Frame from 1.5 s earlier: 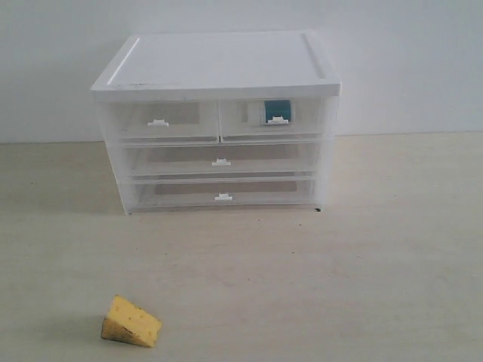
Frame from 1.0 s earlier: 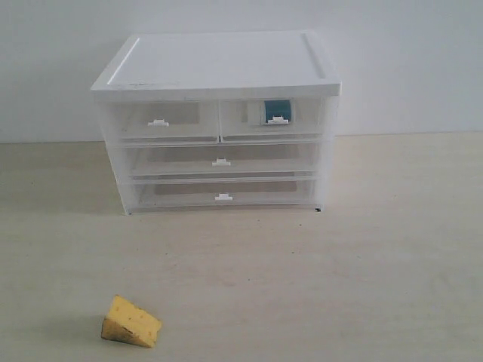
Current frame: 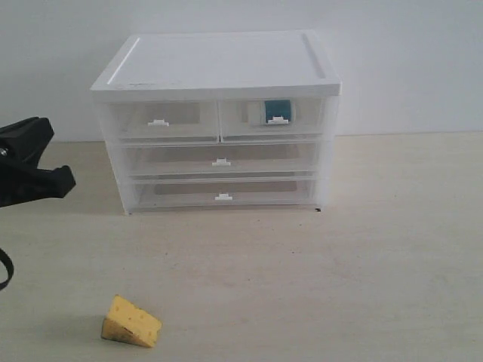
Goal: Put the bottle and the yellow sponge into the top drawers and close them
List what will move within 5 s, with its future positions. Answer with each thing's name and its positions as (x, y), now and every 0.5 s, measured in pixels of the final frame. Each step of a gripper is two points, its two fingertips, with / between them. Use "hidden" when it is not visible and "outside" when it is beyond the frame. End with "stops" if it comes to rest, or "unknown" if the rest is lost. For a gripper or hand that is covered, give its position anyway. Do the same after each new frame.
robot's left gripper: (44, 130)/(48, 130) (111, 138)/(114, 139) (122, 138)/(133, 139) (141, 136)/(172, 147) (140, 129)/(195, 148) (119, 132)/(174, 140) (119, 112)/(174, 116) (121, 120)/(175, 124) (122, 114)/(164, 116) (139, 113)/(161, 115) (141, 127)/(163, 129)

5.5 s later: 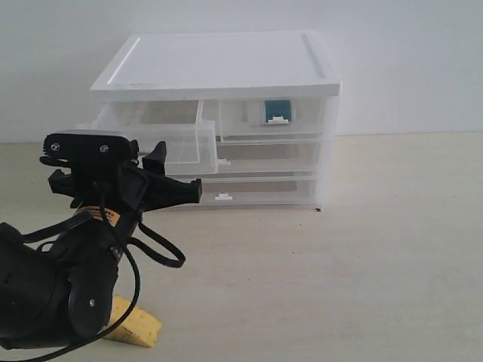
robot's left gripper: (133, 146)/(158, 148) (126, 154)/(162, 157) (91, 185)/(153, 193) (169, 206)/(174, 210) (242, 296)/(244, 301) outside (79, 333)/(76, 338) (101, 290)/(75, 333) (115, 299)/(90, 345) (129, 282)/(101, 343) (129, 302)/(108, 348)

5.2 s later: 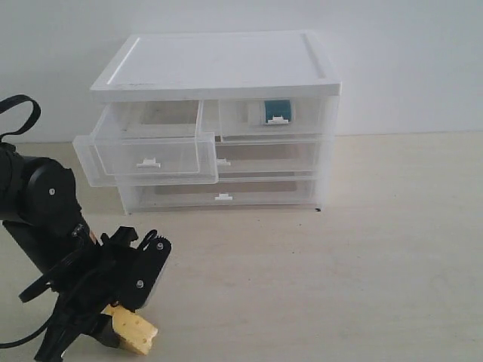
yellow wedge sponge: (129, 330) (135, 280) (140, 231) (135, 161) (130, 91) (134, 110) (142, 118) (151, 121) (150, 127) (149, 133) (149, 140)
robot's left gripper: (124, 310)/(111, 338) (127, 292)/(120, 323) (140, 222)/(131, 255) (105, 109)/(99, 141) (121, 81)/(119, 107) (123, 99)/(120, 121) (132, 108)/(130, 129) (140, 110)/(139, 131) (140, 108)/(139, 144) (131, 51)/(134, 91) (141, 98)/(141, 101)

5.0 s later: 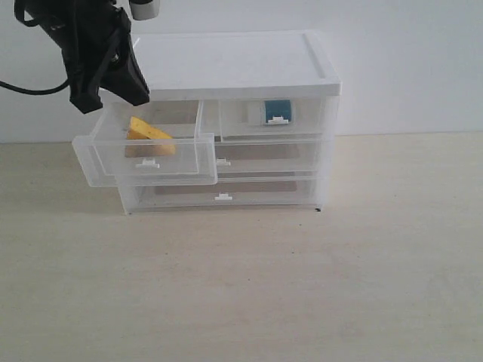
yellow wedge sponge: (149, 140) (149, 140) (149, 140) (149, 138) (153, 128) (157, 121) (158, 119) (158, 119) (159, 116) stops
small clear plastic drawer: (150, 144) (150, 144) (149, 144) (147, 143) (153, 133) (158, 126) (158, 125) (158, 125) (160, 122) stops
robot's left gripper: (141, 98)/(141, 101) (146, 114)/(144, 147) (142, 142)/(138, 166) (136, 150)/(135, 155) (144, 125)/(143, 129) (153, 107)/(153, 117) (149, 76)/(148, 110) (152, 64)/(154, 125) (150, 45)/(157, 110) (153, 42)/(163, 105) (128, 41)/(139, 104)

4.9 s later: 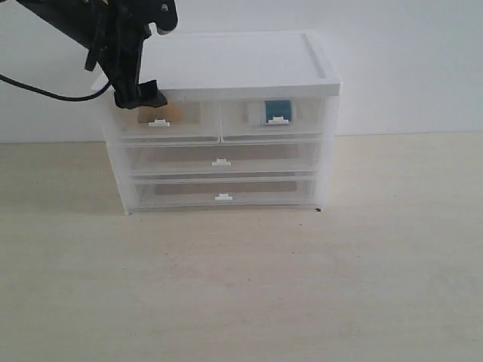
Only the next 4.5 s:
robot's left gripper: (141, 36)/(155, 100) (79, 80)/(81, 83) outside outside outside outside outside outside outside outside

